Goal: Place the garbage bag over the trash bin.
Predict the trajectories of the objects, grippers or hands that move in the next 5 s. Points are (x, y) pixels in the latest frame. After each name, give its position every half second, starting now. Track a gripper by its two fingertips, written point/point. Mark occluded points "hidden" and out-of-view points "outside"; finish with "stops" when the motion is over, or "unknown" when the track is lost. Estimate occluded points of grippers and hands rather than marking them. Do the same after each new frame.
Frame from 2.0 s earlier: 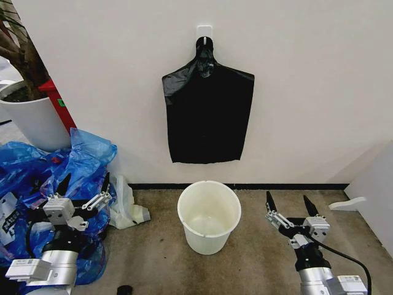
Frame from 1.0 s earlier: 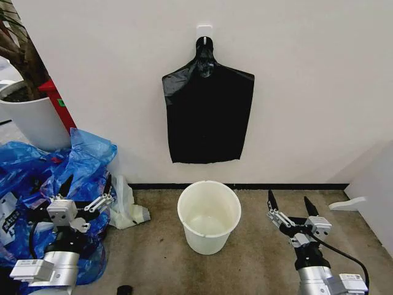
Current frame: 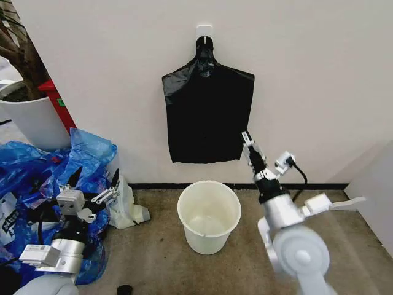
robot's right gripper: (246, 138)/(240, 124) (215, 115)/(211, 97) (210, 91)/(206, 68) (210, 82)/(205, 60) (210, 75)/(204, 51) (206, 67)/(199, 42) (205, 65)/(201, 49) (205, 64)/(204, 62) (204, 77)/(204, 77) (200, 127)/(200, 127) (210, 154)/(210, 154)

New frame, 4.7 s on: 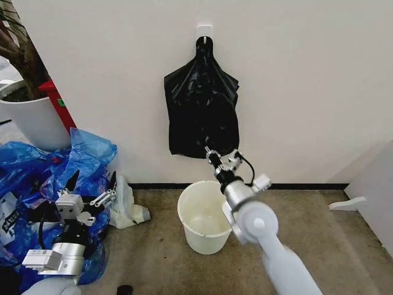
robot's left gripper: (77, 172)/(111, 173) (80, 173)/(114, 174) (82, 174)/(115, 175) (84, 175)/(117, 177) (84, 175)/(117, 176) (85, 172)/(118, 174) (118, 138)/(148, 145) (161, 111)/(190, 126) (180, 108)/(207, 121) (179, 111)/(201, 120) (177, 107)/(185, 110)
robot's right gripper: (202, 140)/(202, 140) (211, 164)/(211, 164) (210, 182)/(209, 182) (213, 191)/(213, 191) (213, 194)/(213, 194) (219, 145)/(219, 145) (209, 156)/(209, 156) (202, 167)/(202, 167) (199, 170)/(199, 170) (200, 173)/(200, 173) (200, 175)/(200, 175)

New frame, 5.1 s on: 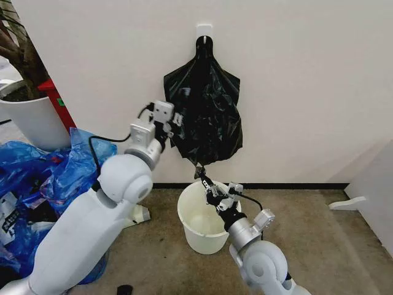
black garbage bag: (204, 114) (204, 114) (204, 114) (205, 113) (205, 113) (205, 113) (204, 112) (205, 112) (208, 119) (212, 145) (214, 167)
robot's left gripper: (174, 103)/(179, 105) (164, 98)/(164, 98) (167, 99)/(167, 99) (170, 103)/(170, 103) (168, 106)/(168, 106) (168, 106)/(168, 106) (169, 105)/(169, 105) (168, 103)/(168, 103) (163, 104)/(164, 104) (173, 132)/(173, 132) (180, 136)/(180, 136)
robot's right gripper: (201, 174)/(201, 174) (206, 168)/(202, 167) (232, 138)/(214, 138) (220, 103)/(193, 110) (215, 92)/(187, 102) (217, 90)/(193, 105) (223, 97)/(211, 103) (225, 97)/(224, 97) (237, 102)/(237, 102) (244, 131)/(244, 131) (245, 144)/(244, 144)

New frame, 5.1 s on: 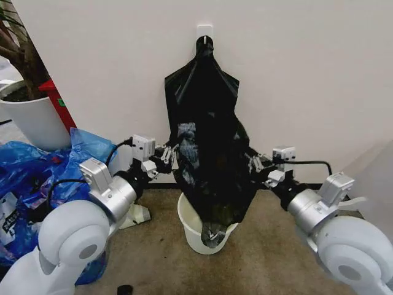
black garbage bag: (214, 171) (206, 187) (208, 194) (203, 193) (198, 192) (197, 199) (196, 206) (195, 206) (191, 201) (191, 196) (193, 197)
robot's left gripper: (179, 136)/(179, 136) (179, 159)/(179, 159) (172, 181)/(172, 181) (170, 170)/(170, 170) (160, 176)/(160, 176) (158, 176)/(158, 176) (158, 186)/(158, 186) (164, 198)/(164, 198) (165, 189)/(165, 190) (156, 174)/(156, 174) (154, 168)/(154, 168)
robot's right gripper: (244, 145)/(244, 145) (226, 168)/(226, 168) (229, 180)/(229, 180) (221, 175)/(221, 175) (217, 181)/(217, 181) (210, 176)/(210, 176) (210, 194)/(210, 194) (210, 199)/(210, 199) (197, 174)/(197, 174) (200, 174)/(200, 174) (214, 188)/(214, 188)

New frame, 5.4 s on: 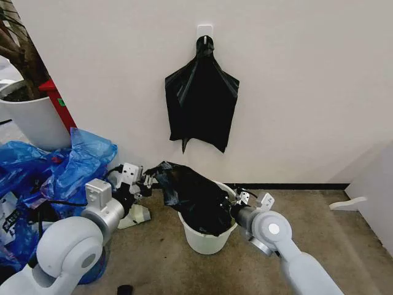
black garbage bag: (195, 199) (196, 208) (200, 218) (202, 226) (204, 229) (207, 226) (207, 221) stops
robot's left gripper: (155, 167)/(155, 167) (158, 195)/(158, 195) (160, 206)/(160, 206) (158, 216)/(158, 216) (154, 221)/(155, 221) (165, 219)/(165, 219) (163, 216)/(163, 216) (160, 215)/(162, 215) (150, 211)/(164, 215) (143, 212)/(165, 218) (152, 217)/(173, 227)
robot's right gripper: (216, 199)/(216, 199) (220, 201)/(220, 201) (230, 211)/(230, 211) (235, 223)/(235, 223) (242, 233)/(242, 233) (245, 225)/(245, 225) (247, 214)/(247, 214) (249, 216)/(245, 214) (255, 222)/(240, 215) (260, 225)/(240, 216) (256, 228)/(235, 219)

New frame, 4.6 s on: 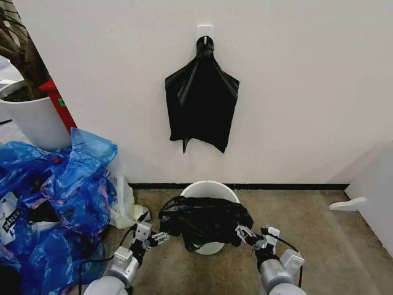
robot's left gripper: (145, 212)/(167, 219) (152, 217)/(173, 228) (152, 216)/(175, 224) (140, 204)/(166, 201) (138, 204)/(163, 201) (142, 201)/(166, 198) (140, 198)/(165, 195) (139, 197)/(164, 194) (139, 195)/(164, 191) stops
robot's right gripper: (259, 226)/(239, 216) (256, 228)/(235, 219) (259, 217)/(235, 210) (271, 192)/(246, 191) (264, 170)/(245, 174) (243, 162)/(227, 165) (227, 170)/(212, 177) (221, 179)/(206, 186) (217, 186)/(207, 190) (213, 187)/(211, 188) (226, 202)/(226, 202)

